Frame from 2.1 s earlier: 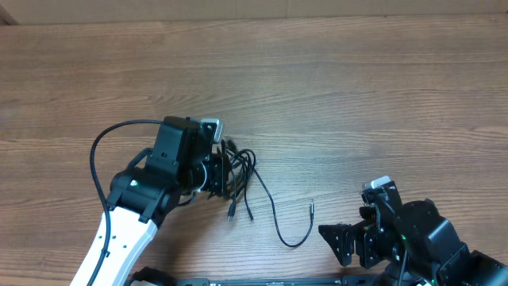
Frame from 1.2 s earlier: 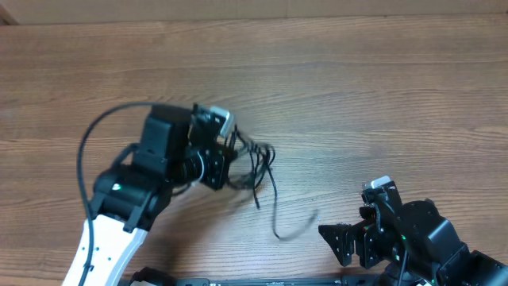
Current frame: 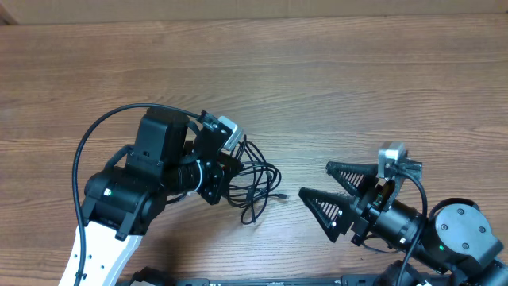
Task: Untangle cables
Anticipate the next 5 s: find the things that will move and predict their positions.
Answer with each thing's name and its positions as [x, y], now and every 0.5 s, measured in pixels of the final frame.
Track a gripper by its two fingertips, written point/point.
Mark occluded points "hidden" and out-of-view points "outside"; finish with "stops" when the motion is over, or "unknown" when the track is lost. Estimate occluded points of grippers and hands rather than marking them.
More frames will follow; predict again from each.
short black cable: [251, 180] [254, 182] [259, 176] [264, 166] [263, 159] [244, 158] [248, 163] stops
black cable with large USB plug: [250, 180] [254, 181] [263, 178] [274, 171] [282, 168] [282, 173] [278, 175] stops
black cable with silver tips: [254, 183] [258, 185] [266, 181] [278, 174] [286, 168] [287, 167] [284, 166] stops
robot's left gripper: [241, 167]/[241, 167] [247, 170]/[247, 170] [248, 171]/[248, 172] [260, 178]/[261, 178] [219, 160]/[219, 160] [147, 134]/[147, 134] [170, 126]/[172, 126] [184, 159]/[211, 149] [224, 187]/[252, 157] [273, 190]/[287, 169] [280, 193]/[287, 180]
robot's right gripper: [303, 189]/[327, 165] [292, 179]/[326, 175] [283, 194]/[313, 179] [267, 168]/[303, 160] [334, 139]/[369, 160] [376, 149]/[408, 178] [357, 164]/[391, 190] [354, 180]/[388, 206] stops

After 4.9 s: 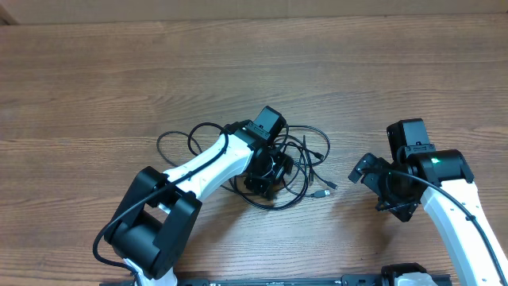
short black cable: [249, 165] [249, 165] [240, 150] [231, 139] [226, 143] [220, 147] [224, 137] [241, 126] [242, 120] [246, 112] [253, 114]
black cable with large USB plug: [276, 175] [278, 175] [277, 169] [274, 166] [262, 169] [249, 172] [244, 170] [243, 164] stops
black cable with silver tips: [283, 165] [283, 166] [283, 161] [281, 158] [270, 162] [260, 167] [255, 168] [254, 164] stops
robot's left gripper: [276, 196]/[287, 176] [293, 201]/[294, 198] [268, 157]/[268, 157] [252, 151]/[253, 151] [222, 136]/[222, 136] [211, 153]/[211, 153] [247, 115]/[247, 115] [243, 72]/[243, 72] [241, 66]/[241, 66] [239, 97]/[239, 97] [248, 124]/[248, 124]
robot's right gripper: [354, 179]/[388, 206] [354, 179]/[388, 206] [354, 179]/[388, 206] [354, 179]/[388, 206] [354, 179]/[388, 205] [354, 179]/[388, 205] [315, 170]/[342, 184] [280, 194]/[296, 173] [273, 174]/[305, 146] [269, 136]/[302, 108] [244, 121]/[248, 114]

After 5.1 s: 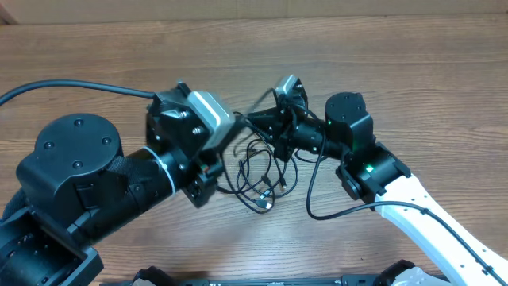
short black cable: [254, 115] [255, 95] [274, 93] [288, 92] [328, 81] hidden hidden hidden hidden [500, 206] [499, 213]
robot's left gripper: [240, 120]/[240, 120] [209, 88]/[209, 88] [260, 79]/[260, 79] [278, 79]/[278, 79] [259, 89]/[297, 91] [223, 104]/[273, 100] stops
robot's right gripper: [248, 117]/[248, 117] [275, 141]/[275, 141] [265, 150]/[265, 148] [260, 142]/[262, 136] [291, 88]/[291, 88] outside outside outside outside outside [454, 59]/[476, 81]

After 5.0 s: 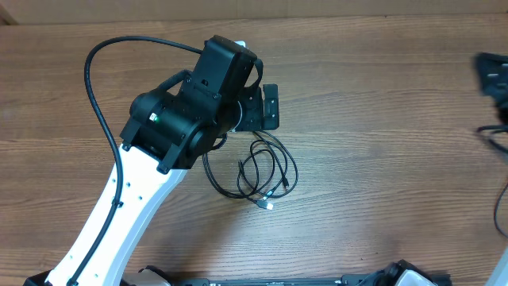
robot's right gripper: [465, 59]/[486, 84] [364, 112]/[397, 103] [348, 157]/[379, 141] [348, 157]/[379, 141] [348, 157]/[379, 141] [348, 157]/[379, 141] [355, 143]/[391, 129] [342, 166]/[375, 170] [351, 206]/[383, 208] [339, 188]/[354, 216] [322, 181]/[331, 207]

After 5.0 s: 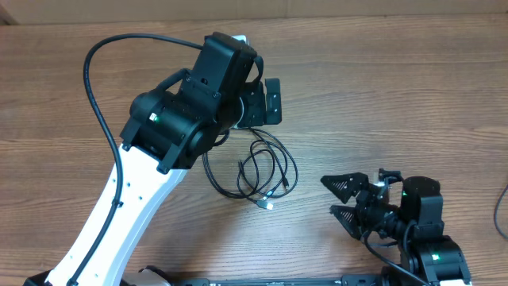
black cable with large USB plug: [243, 162] [243, 162] [243, 162] [243, 162] [243, 162] [243, 162] [243, 162] [245, 165] [271, 151] [300, 138] [329, 131]
black cable with silver tips: [254, 163] [254, 163] [254, 163] [254, 163] [254, 163] [254, 163] [254, 163] [254, 165] [277, 178] [299, 187] [314, 177]
robot's left gripper: [227, 100]/[276, 96] [156, 120]/[209, 115] [120, 158]/[175, 146] [123, 178]/[174, 164] [137, 163]/[185, 151] [124, 175]/[175, 160] [156, 166]/[203, 153] [191, 165]/[234, 153] [212, 156]/[252, 146] stops
robot's right gripper: [322, 182]/[331, 207] [311, 191]/[324, 214] [309, 191]/[326, 209] [309, 183]/[326, 196] [281, 178]/[292, 188] [269, 172]/[275, 181] [262, 172]/[262, 172] [261, 174]/[261, 174] [280, 155]/[280, 155] [318, 96]/[318, 96] [332, 44]/[333, 44]

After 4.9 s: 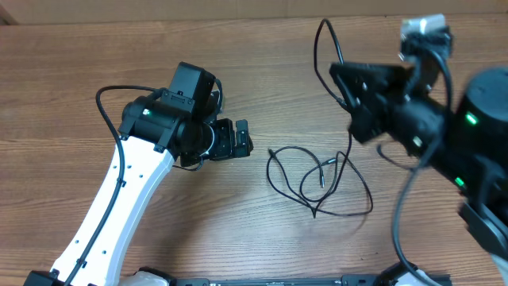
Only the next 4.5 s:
black cable with large USB plug: [330, 135] [325, 115] [329, 112] [322, 111] [309, 111] [295, 111] [281, 124] [262, 129] [261, 137] [259, 137]
black cable with silver tips: [315, 181] [308, 162] [309, 163] [305, 165] [298, 167] [291, 168] stops
robot's left gripper: [211, 155]/[251, 147] [211, 155]/[251, 146] [255, 149]/[294, 150] [264, 158]/[305, 161] [248, 125]/[249, 125] [238, 118]/[239, 118] [221, 140]/[222, 141] [212, 144]/[213, 144] [226, 148]/[227, 148] [236, 138]/[237, 138]
robot's right gripper: [336, 64]/[336, 64] outside outside outside [392, 46]/[393, 46] [326, 87]/[326, 87] [297, 115]/[297, 115] [274, 127]/[274, 127] [265, 127]/[266, 124] [260, 133]/[264, 123]

